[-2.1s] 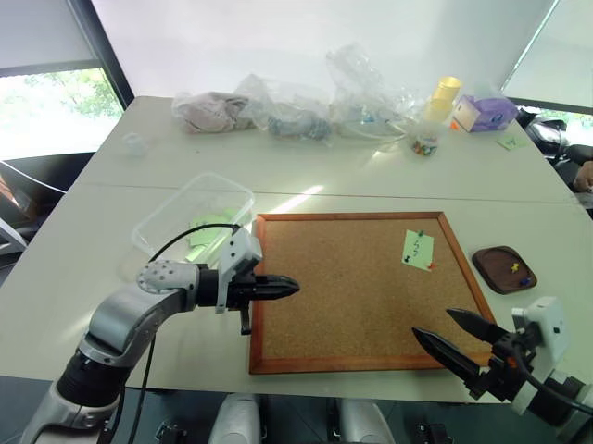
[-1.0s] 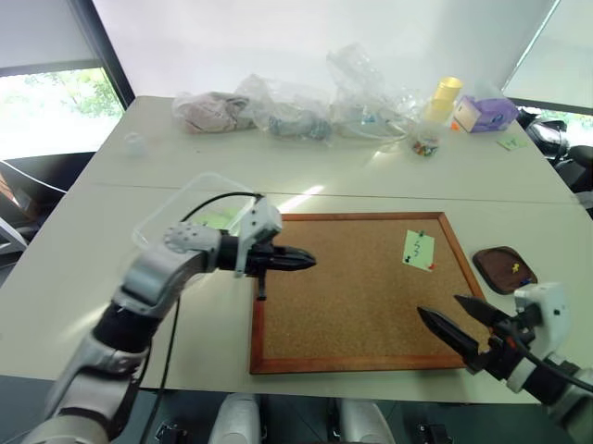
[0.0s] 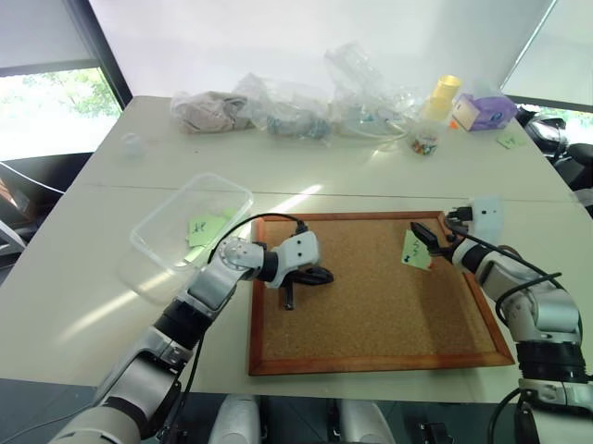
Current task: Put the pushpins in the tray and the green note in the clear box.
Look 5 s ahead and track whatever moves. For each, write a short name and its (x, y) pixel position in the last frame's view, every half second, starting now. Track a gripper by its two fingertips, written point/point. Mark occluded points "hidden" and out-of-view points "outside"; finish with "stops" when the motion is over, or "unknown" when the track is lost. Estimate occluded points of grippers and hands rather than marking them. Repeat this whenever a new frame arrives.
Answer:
right gripper: (410, 222)/(446, 220) (410, 228)/(430, 227) (417, 228)/(423, 227) (440, 222)/(445, 221) (501, 237)/(506, 235) (503, 259)/(513, 257) (479, 255)/(519, 252) (483, 233)/(523, 245) (459, 237)/(486, 243) (436, 253)/(447, 253) (428, 257)/(432, 255)

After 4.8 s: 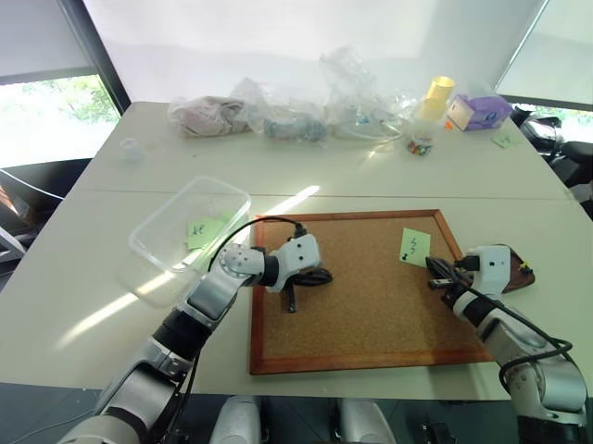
green paper note: (414, 248) (414, 246) (412, 246) (412, 246) (412, 246) (412, 246) (412, 246) (412, 246) (412, 246) (415, 242) (418, 232)
left gripper: (333, 277)/(332, 279) (333, 277)/(332, 279) (332, 277)/(331, 279) (332, 277)/(331, 279) (332, 277)/(331, 279) (331, 277)/(330, 279) (330, 277)/(329, 279) (330, 277)/(329, 279) (330, 277)/(330, 279) (337, 264)/(333, 265) (351, 233)/(337, 228)
right gripper: (426, 259)/(431, 257) (430, 253)/(435, 253) (498, 239)/(503, 238) (490, 246)/(509, 245) (482, 253)/(515, 253) (491, 226)/(538, 229) (447, 234)/(487, 234) (388, 253)/(416, 248) (397, 252)/(406, 250) (402, 247)/(406, 246) (406, 235)/(410, 234)

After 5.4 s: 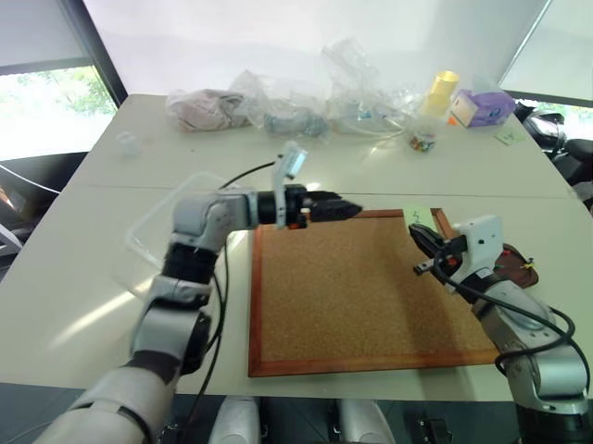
green paper note: (421, 224) (412, 218) (412, 212) (405, 215) (394, 222) (394, 242) (387, 239) (356, 204) (326, 170) (235, 186) (205, 232)
left gripper: (362, 208)/(341, 198) (412, 196)/(388, 208) (419, 200)/(406, 208) (408, 208)/(405, 211) (397, 214)/(395, 216) (399, 234)/(397, 237) (392, 230)/(389, 233) (361, 196)/(358, 199) (330, 163)/(327, 166) (241, 173)/(232, 170) (214, 211)/(195, 196)
right gripper: (409, 226)/(413, 224) (400, 223)/(404, 221) (396, 222)/(401, 220) (407, 216)/(412, 214) (449, 204)/(455, 203) (499, 249)/(504, 247) (501, 261)/(512, 256) (464, 243)/(489, 235) (427, 226)/(465, 213) (366, 249)/(399, 223) (331, 266)/(358, 234)

